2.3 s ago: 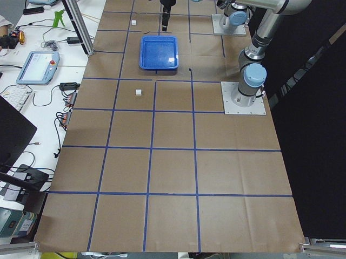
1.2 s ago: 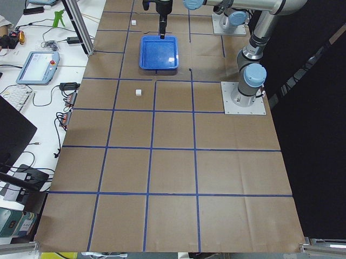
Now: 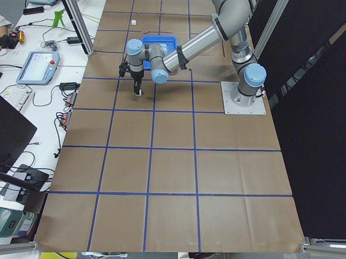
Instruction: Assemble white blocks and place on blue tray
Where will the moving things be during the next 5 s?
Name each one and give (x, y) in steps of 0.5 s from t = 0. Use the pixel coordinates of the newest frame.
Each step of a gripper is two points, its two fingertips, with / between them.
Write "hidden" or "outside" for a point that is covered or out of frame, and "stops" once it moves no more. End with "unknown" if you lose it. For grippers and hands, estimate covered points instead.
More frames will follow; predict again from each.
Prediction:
small white block: (138, 92) (138, 92) (138, 89) (138, 86) (142, 78) (150, 67) (159, 56) (161, 54) stops
small white block: (134, 23) (134, 23) (134, 23) (134, 23) (134, 23) (134, 23) (134, 23) (134, 23) (133, 19) (133, 14) (136, 12)
robot's left gripper: (138, 94)/(140, 84) (139, 98)/(140, 87) (139, 97)/(140, 90) (138, 94)/(139, 90) (144, 74)/(146, 71) (153, 57)/(158, 56) (159, 55)/(163, 55) (160, 57)/(164, 57) (156, 55)/(168, 55) (157, 42)/(170, 42) (162, 34)/(175, 32)
robot's right gripper: outside outside outside outside (138, 7)/(127, 7) (139, 16)/(128, 15) (140, 21)/(129, 21) (141, 23)/(131, 23) (138, 24)/(134, 24) (136, 20)/(132, 20) (138, 12)/(133, 11)

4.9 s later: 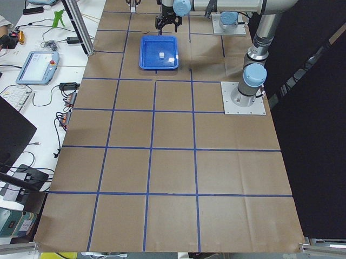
small white block: (133, 10) (143, 19) (152, 28) (158, 37) (160, 46) (161, 49) (161, 50) stops
robot's left gripper: (161, 36)/(175, 34) (163, 35)/(174, 30) (166, 35)/(172, 27) (167, 35)/(170, 26) (167, 35)/(170, 26) (169, 34)/(171, 24) (170, 36)/(170, 25) stops
robot's right gripper: (136, 13)/(132, 13) (146, 13)/(141, 13) (156, 27)/(151, 26) (162, 42)/(158, 41) (163, 50)/(159, 49) (164, 51)/(159, 51) (165, 53)/(160, 52) stops

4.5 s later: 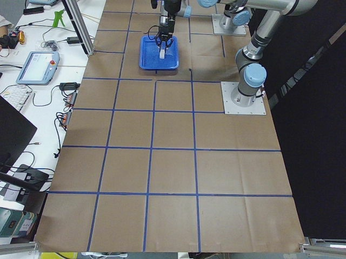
robot's right gripper: (165, 54)/(161, 53) (165, 54)/(161, 53) (165, 55)/(161, 54) (166, 55)/(161, 54) (166, 55)/(160, 54) (167, 54)/(159, 53) (164, 50)/(153, 47) (160, 38)/(148, 36) (155, 23)/(145, 19) (155, 15)/(149, 10) outside

